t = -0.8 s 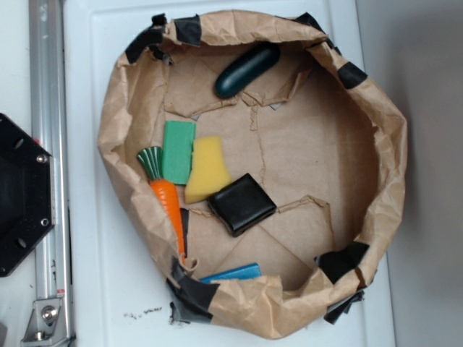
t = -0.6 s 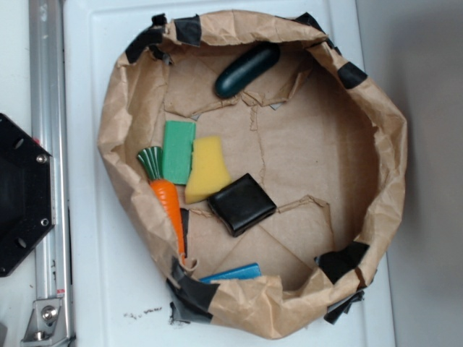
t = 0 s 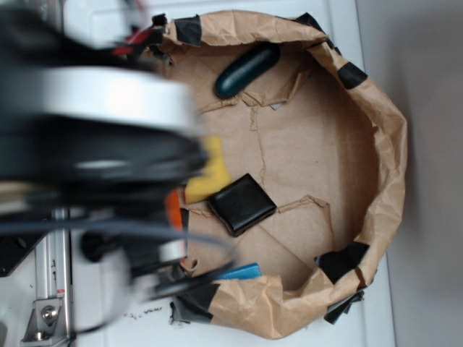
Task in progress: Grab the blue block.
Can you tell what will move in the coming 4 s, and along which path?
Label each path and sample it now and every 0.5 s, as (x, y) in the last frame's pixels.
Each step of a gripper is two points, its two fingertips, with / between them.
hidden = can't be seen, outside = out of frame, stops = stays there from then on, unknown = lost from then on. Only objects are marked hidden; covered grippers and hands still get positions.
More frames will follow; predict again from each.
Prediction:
blue block: (232, 281) (232, 281) (232, 281) (232, 285) (238, 295) hidden (198, 231) (187, 168) (199, 137)
orange toy carrot: (166, 198) (166, 198) hidden hidden hidden hidden hidden (155, 160) (155, 160)
black wallet: (242, 205) (242, 205) hidden hidden hidden (255, 197) hidden (247, 191) (247, 191)
robot gripper: (116, 206)/(123, 148) (218, 193)/(232, 136) (220, 237)/(234, 186) (224, 278)/(241, 230) (231, 303)/(242, 260) (229, 330)/(234, 293) (206, 247)/(195, 213) (198, 185)/(186, 150) (209, 155)/(198, 117)

